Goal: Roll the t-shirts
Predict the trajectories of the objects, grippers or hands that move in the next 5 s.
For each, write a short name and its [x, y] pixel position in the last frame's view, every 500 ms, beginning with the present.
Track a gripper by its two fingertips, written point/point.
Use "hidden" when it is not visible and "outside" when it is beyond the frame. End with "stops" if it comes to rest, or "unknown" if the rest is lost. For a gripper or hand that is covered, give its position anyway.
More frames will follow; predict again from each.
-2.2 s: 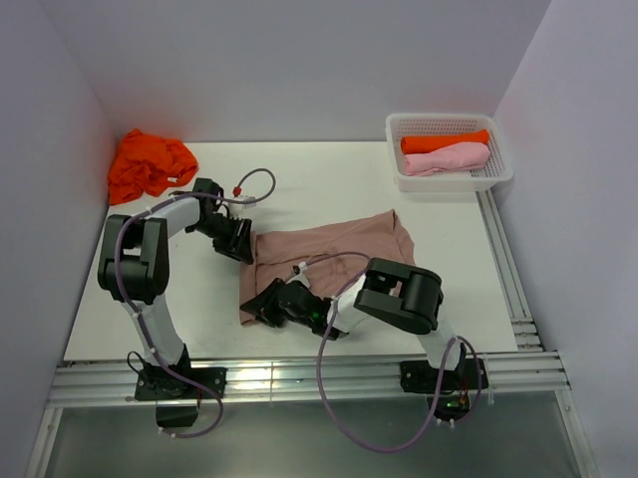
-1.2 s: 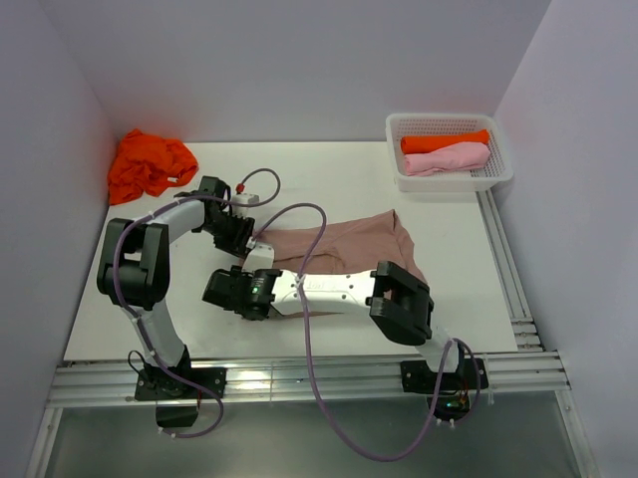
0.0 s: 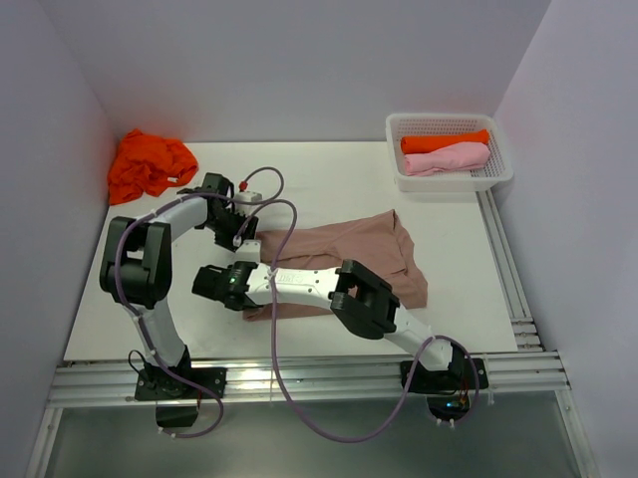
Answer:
dusty pink t-shirt: [334, 270] [331, 271] [320, 272] stops
robot's left gripper: [240, 252]/[253, 256] [231, 228]/[244, 232] [226, 250]/[238, 252] [240, 259]/[248, 260] [240, 258]/[248, 261] [240, 258]/[248, 261] [241, 258]/[250, 262] [240, 255]/[252, 260] [241, 238]/[255, 244] [240, 234]/[255, 240] [234, 233]/[248, 237]
robot's right gripper: [245, 298]/[258, 298] [250, 302]/[253, 302] [235, 288]/[238, 289] [241, 295]/[244, 297] [242, 295]/[254, 299] [227, 278]/[242, 281] [235, 286]/[249, 288] [238, 289]/[253, 290] [240, 292]/[257, 293] [245, 296]/[259, 296] [250, 300]/[254, 301]

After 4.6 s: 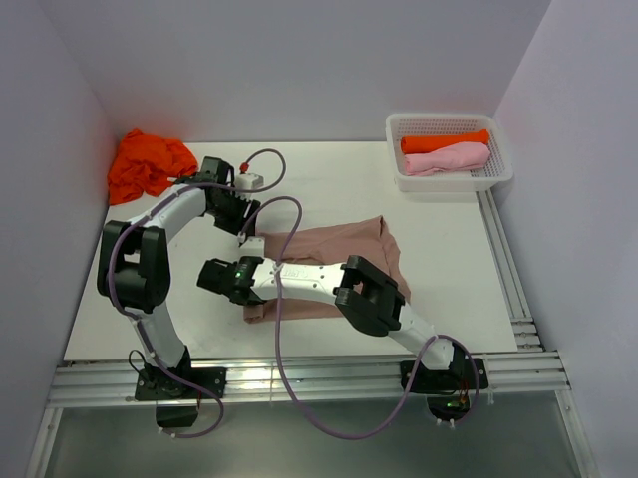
robot's left gripper: [240, 233]/[254, 239] [231, 234]/[244, 238] [236, 252]/[248, 254] [244, 256]/[256, 259] [244, 254]/[256, 258] [245, 254]/[257, 259] [245, 254]/[257, 259] [244, 253]/[258, 258] [246, 240]/[261, 246] [244, 231]/[260, 236] [227, 227]/[242, 230]
robot's right gripper: [249, 296]/[257, 296] [250, 300]/[254, 301] [246, 297]/[249, 299] [247, 296]/[253, 300] [250, 290]/[264, 295] [225, 276]/[240, 278] [240, 288]/[255, 289] [246, 291]/[262, 292] [246, 296]/[264, 296] [255, 299]/[265, 299] [248, 298]/[252, 298]

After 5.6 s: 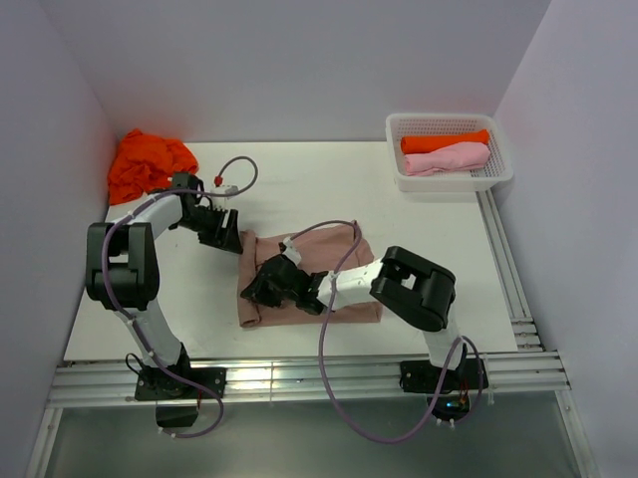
robot's left gripper: [229, 248]/[242, 251] [237, 252]/[251, 256] [242, 250]/[257, 255] [248, 248]/[263, 254] [249, 247]/[264, 254] [251, 235]/[267, 242] [231, 213]/[248, 218] [230, 241]/[245, 244] [237, 246]/[251, 250] [245, 248]/[260, 254] [248, 246]/[264, 254]
robot's right gripper: [243, 295]/[247, 296] [250, 293]/[259, 298] [259, 294]/[271, 299] [242, 278]/[257, 281] [245, 288]/[261, 289] [253, 295]/[269, 295] [258, 298]/[264, 299] [250, 292]/[254, 293] [249, 290]/[256, 295] [252, 292]/[266, 298] [245, 281]/[261, 285]

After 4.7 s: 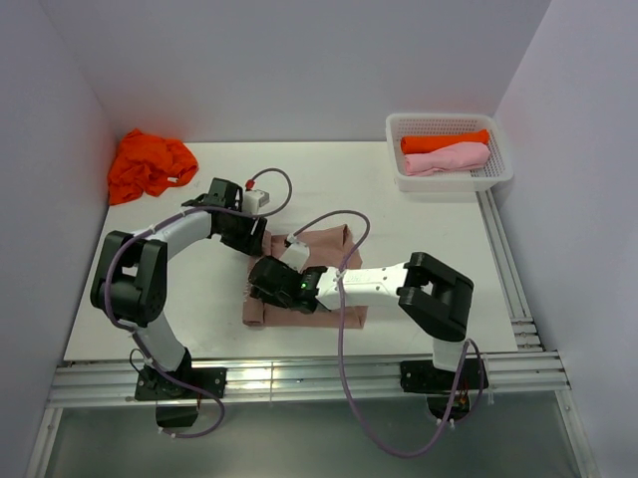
dusty pink t-shirt: [305, 279] [306, 279] [308, 279] [309, 279] [300, 281] [291, 284] [287, 285] [288, 285] stops
robot's left gripper: [246, 247]/[261, 254] [250, 246]/[266, 254] [253, 244]/[269, 253] [256, 221]/[273, 230] [232, 219]/[249, 224] [224, 248]/[240, 252] [230, 251]/[246, 256] [235, 249]/[252, 257] [242, 248]/[258, 256] [246, 243]/[263, 252] [249, 226]/[267, 235]
robot's right gripper: [253, 289]/[269, 294] [237, 279]/[254, 283] [245, 291]/[261, 294] [254, 298]/[269, 299] [257, 299]/[263, 300] [241, 300]/[245, 301] [241, 302]/[254, 305] [242, 292]/[258, 295] [232, 286]/[250, 287] [244, 297]/[262, 297] [252, 300]/[262, 300]

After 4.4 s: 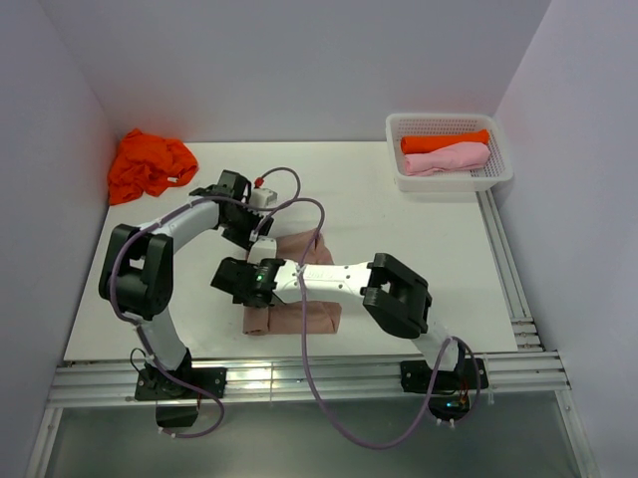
dusty pink t-shirt: [292, 285] [293, 284] [293, 284] [292, 284] [292, 284] [294, 284] [296, 284] [299, 284] [297, 283] [275, 279] [272, 276]
robot's left gripper: [246, 245]/[263, 254] [249, 226]/[267, 235] [240, 228]/[257, 236] [241, 252]/[257, 259] [251, 254]/[267, 262] [256, 253]/[272, 263] [259, 250]/[276, 260] [262, 238]/[279, 249] [253, 228]/[271, 236] [231, 230]/[248, 236] [230, 250]/[247, 256]
robot's right gripper: [244, 295]/[262, 296] [250, 299]/[263, 300] [255, 298]/[261, 300] [255, 295]/[260, 298] [255, 291]/[268, 297] [257, 290]/[274, 294] [250, 291]/[267, 293] [259, 298]/[278, 300] [269, 303]/[279, 304] [247, 301]/[253, 301] [245, 296]/[252, 297]

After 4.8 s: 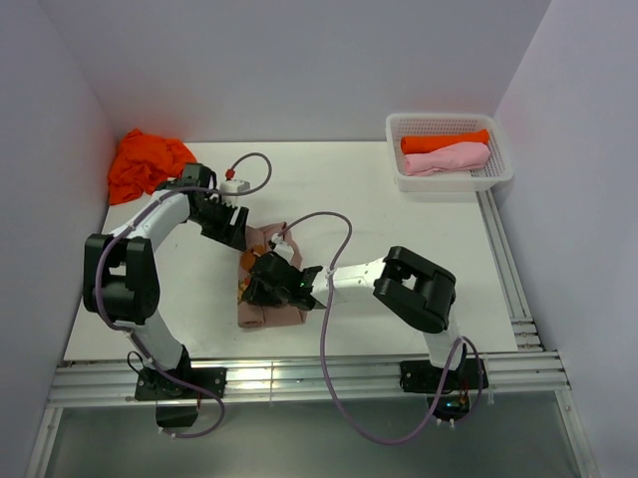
robot's left gripper: [229, 242]/[246, 249] [233, 251]/[248, 256] [244, 249]/[258, 256] [248, 249]/[263, 257] [248, 249]/[264, 257] [248, 240]/[267, 250] [240, 212]/[259, 220] [231, 232]/[249, 239] [232, 248]/[249, 255] [243, 248]/[261, 256] [248, 250]/[267, 260]
robot's right gripper: [245, 296]/[251, 297] [245, 295]/[252, 297] [246, 294]/[256, 298] [248, 288]/[263, 291] [236, 284]/[253, 285] [245, 292]/[264, 293] [252, 297]/[270, 297] [257, 294]/[265, 295] [251, 288]/[257, 290] [254, 287]/[263, 292] [256, 285]/[270, 291]

